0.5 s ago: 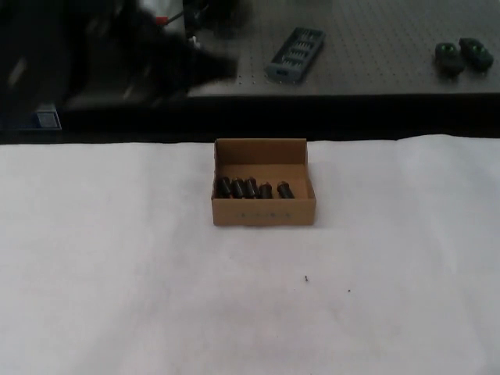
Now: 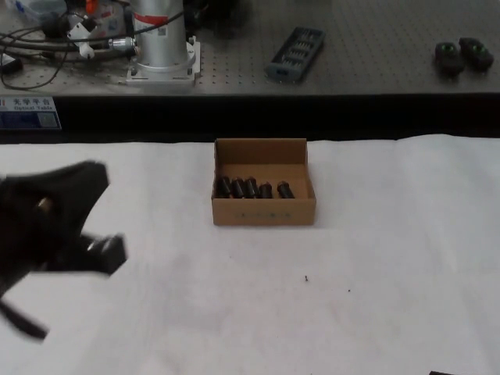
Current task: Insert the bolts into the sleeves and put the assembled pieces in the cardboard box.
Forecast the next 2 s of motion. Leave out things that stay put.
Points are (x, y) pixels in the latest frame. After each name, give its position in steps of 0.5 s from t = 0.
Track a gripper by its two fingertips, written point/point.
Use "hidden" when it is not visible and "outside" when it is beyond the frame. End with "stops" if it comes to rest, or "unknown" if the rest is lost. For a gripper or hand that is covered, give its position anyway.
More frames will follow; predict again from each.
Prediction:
left gripper: (92, 163)/(103, 168) (87, 230)/(97, 234) (82, 289)/(93, 293) (76, 313)/(87, 317) (50, 327)/(61, 331)

